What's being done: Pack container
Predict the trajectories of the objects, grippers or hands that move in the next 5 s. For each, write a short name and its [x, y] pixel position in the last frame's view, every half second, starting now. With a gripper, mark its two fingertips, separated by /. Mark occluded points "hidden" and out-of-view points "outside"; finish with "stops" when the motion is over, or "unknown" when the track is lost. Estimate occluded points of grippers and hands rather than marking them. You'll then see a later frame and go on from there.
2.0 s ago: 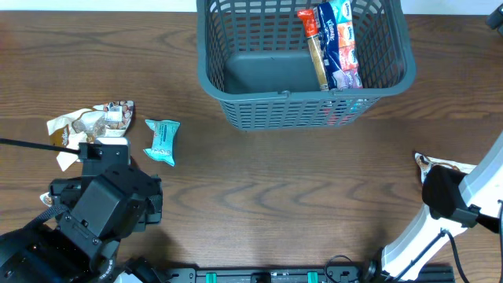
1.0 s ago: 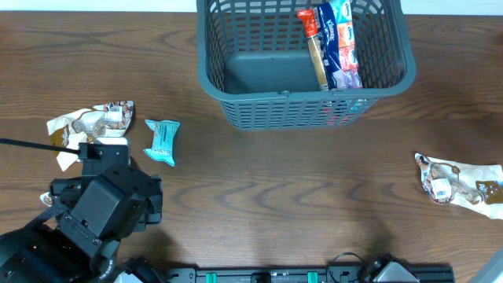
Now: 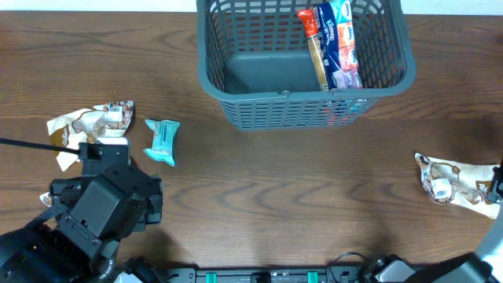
white and brown snack pouch: [464, 185] [464, 185] [464, 185] [464, 185] [464, 185] [464, 185] [464, 185] [464, 185] [464, 187] [463, 171] [468, 143]
robot's right gripper: outside/[501, 186] [486, 159]/[471, 197] [472, 173]/[458, 208] [467, 174]/[458, 209] [466, 173]/[460, 208] [465, 175]/[461, 211] [467, 176]/[461, 211] [467, 180]/[458, 213] [465, 186]/[456, 214] [460, 198]/[460, 198] [466, 150]/[466, 150]

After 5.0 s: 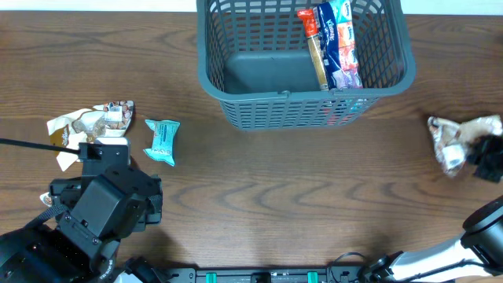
white and brown snack pouch: [468, 143] [465, 78] [441, 25] [388, 28] [373, 42] [353, 47] [345, 50] stops
robot's right gripper: [466, 150]/[466, 150] outside outside outside [375, 28]/[379, 29] [363, 29]/[390, 37] outside outside outside outside [497, 103]/outside

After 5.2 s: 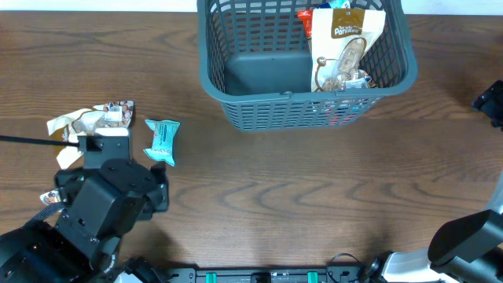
robot's left gripper: [99, 164]/[159, 163] [115, 127]/[172, 117] [32, 148]/[54, 92] [64, 180]/[56, 133] [86, 183]/[77, 147] [91, 201]/[87, 166] [90, 203]/[97, 165] [101, 213]/[104, 176] [93, 213]/[87, 177] [90, 217]/[85, 181] [91, 209]/[86, 172]
robot's right gripper: [490, 108]/outside [486, 104]/outside [477, 103]/outside [474, 106]/outside [476, 111]/outside [469, 126]/outside [467, 128]/outside stops

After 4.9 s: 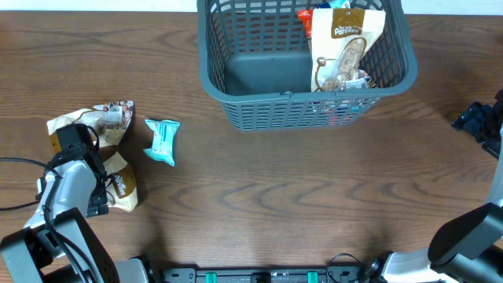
white and brown snack pouch: [94, 189] [94, 189] [94, 189] [94, 187] [94, 186] [94, 183] [94, 116] [141, 31] [228, 40] [255, 55] [266, 76]
robot's left gripper: [90, 209]/[86, 172] [97, 210]/[89, 175] [96, 216]/[81, 184] [96, 222]/[79, 191] [88, 206]/[87, 204] [88, 197]/[88, 196] [76, 99]/[77, 97] outside outside [241, 17]/[246, 15] [236, 22]/[258, 12]
robot's right gripper: [466, 131]/outside [466, 130]/outside [465, 130]/outside [464, 130]/outside [462, 131]/[501, 160] [461, 132]/[500, 161] [457, 127]/[494, 156] [445, 122]/[479, 152] [439, 125]/[473, 155] stops

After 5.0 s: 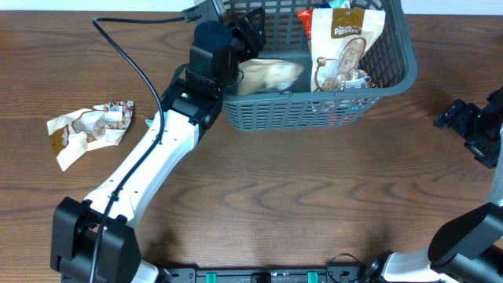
white and brown snack pouch: [266, 76] [296, 78] [308, 79] stops
robot's left gripper: [236, 22]/[258, 12] outside [114, 46]/[173, 35] [85, 74]/[137, 48] [46, 142]/[37, 91] [83, 143]/[77, 102] [78, 154]/[68, 118] [86, 152]/[77, 119] [93, 153]/[81, 122] [89, 152]/[74, 121] [88, 150]/[73, 119]
robot's right gripper: [438, 126]/[473, 155] [439, 126]/[473, 154] [441, 122]/[476, 150] [442, 120]/[477, 149] [446, 117]/[482, 145] stops

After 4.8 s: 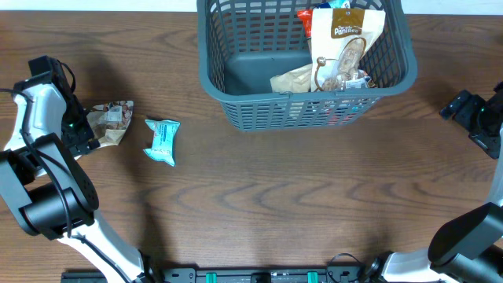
white and brown snack pouch: [90, 131] [89, 132] [88, 133] [94, 127] [104, 119] [110, 39] [236, 26] [282, 35] [277, 66] [272, 75] [272, 75]
robot's left gripper: [88, 151]/[74, 120] [87, 152]/[73, 122] [95, 159]/[82, 130] [92, 142]/[91, 140] [95, 114]/[95, 113] [109, 28]/[109, 28] [236, 1]/[237, 0] [275, 26]/[278, 24] [249, 32]/[281, 24] [202, 8]/outside [95, 54]/[153, 36]

